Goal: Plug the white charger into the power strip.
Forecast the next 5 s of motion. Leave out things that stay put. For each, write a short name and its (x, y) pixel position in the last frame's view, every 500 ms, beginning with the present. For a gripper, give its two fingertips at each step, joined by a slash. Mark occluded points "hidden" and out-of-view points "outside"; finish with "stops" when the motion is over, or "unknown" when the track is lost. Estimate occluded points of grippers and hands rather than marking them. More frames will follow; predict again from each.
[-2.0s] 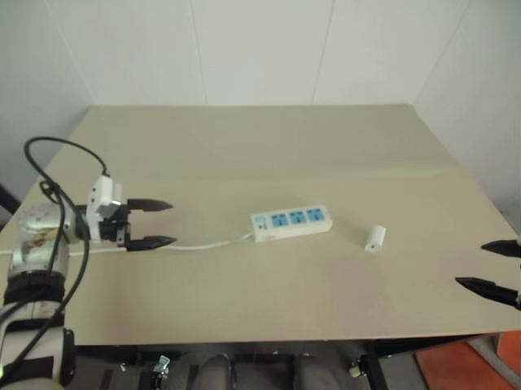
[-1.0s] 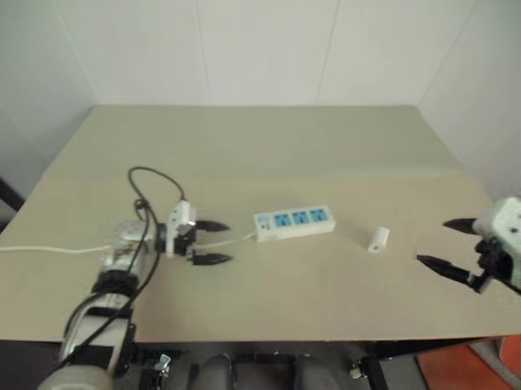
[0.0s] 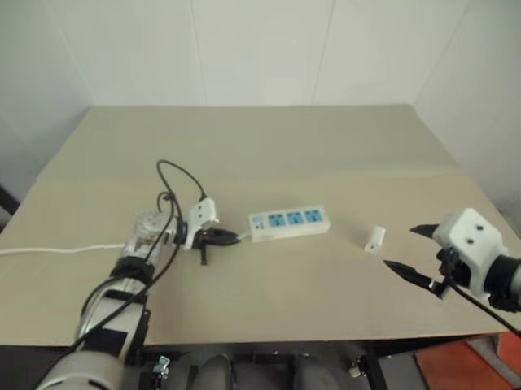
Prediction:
white power strip with blue sockets: (289, 223) (265, 242) (250, 253) (250, 253) (250, 253) (252, 253) (264, 264) (271, 272) (271, 272) (269, 273) (266, 274)
left gripper: (239, 236)/(241, 241) (216, 240)/(217, 258) (209, 234)/(209, 266) (220, 242)/(221, 273) (223, 239)/(228, 270) (225, 243)/(229, 270) (237, 248)/(239, 278) (243, 254)/(245, 285) (242, 254)/(244, 286) (239, 255)/(242, 287) (237, 257)/(239, 288)
right gripper: (409, 230)/(383, 261) (402, 230)/(378, 261) (399, 232)/(376, 262) (403, 228)/(379, 260) (409, 227)/(384, 258) (410, 226)/(386, 258) (388, 219)/(401, 251) (366, 238)/(399, 252) (357, 242)/(393, 253) (357, 243)/(385, 251) (363, 242)/(380, 247)

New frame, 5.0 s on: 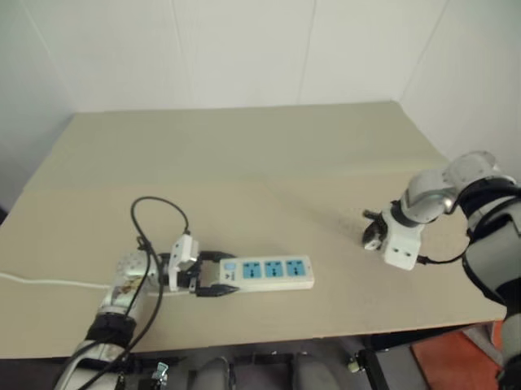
white power strip with blue sockets: (266, 274) (267, 273) (269, 273) (269, 272) (269, 272) (269, 272) (269, 272) (275, 266) (277, 265) (281, 254) (281, 254)
white charger: (374, 238) (351, 229) (299, 210) (271, 213) (263, 228) (253, 238) (251, 241) (270, 225) (269, 224) (273, 225) (274, 231)
left gripper: (237, 257)/(239, 288) (238, 256)/(240, 287) (241, 254)/(242, 285) (241, 253)/(242, 284) (242, 254)/(243, 285) (241, 254)/(243, 285) (243, 253)/(243, 284) (248, 247)/(249, 278) (249, 245)/(250, 276) (253, 238)/(256, 267) (253, 238)/(256, 266)
right gripper: (363, 242)/(380, 247) (340, 230)/(353, 237) (291, 201)/(292, 213) (265, 200)/(260, 213) (257, 214)/(253, 228) (247, 224)/(243, 239) (245, 226)/(241, 241) (264, 211)/(260, 225) (263, 210)/(259, 224) (267, 212)/(262, 225) (268, 218)/(263, 232)

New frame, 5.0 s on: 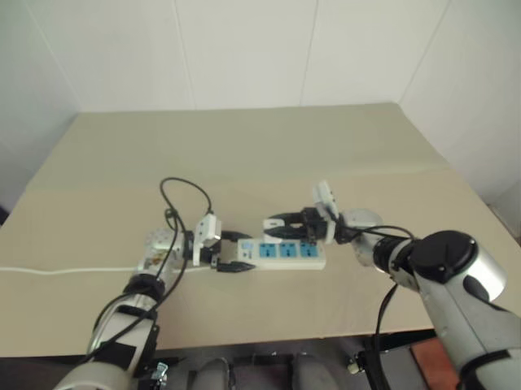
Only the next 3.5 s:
white charger: (274, 231) (268, 234) (268, 237) (267, 241) (267, 243) (266, 243) (263, 242) (260, 241)
left gripper: (253, 238)/(256, 266) (253, 238)/(256, 266) (253, 239)/(256, 267) (253, 240)/(256, 268) (253, 238)/(255, 268) (231, 231)/(230, 264) (204, 229)/(200, 264) (208, 229)/(204, 264)
right gripper: (268, 218)/(263, 232) (261, 220)/(257, 235) (260, 223)/(257, 244) (259, 226)/(257, 253) (267, 227)/(265, 258) (327, 228)/(327, 264) (387, 232)/(385, 271) (389, 224)/(382, 262)

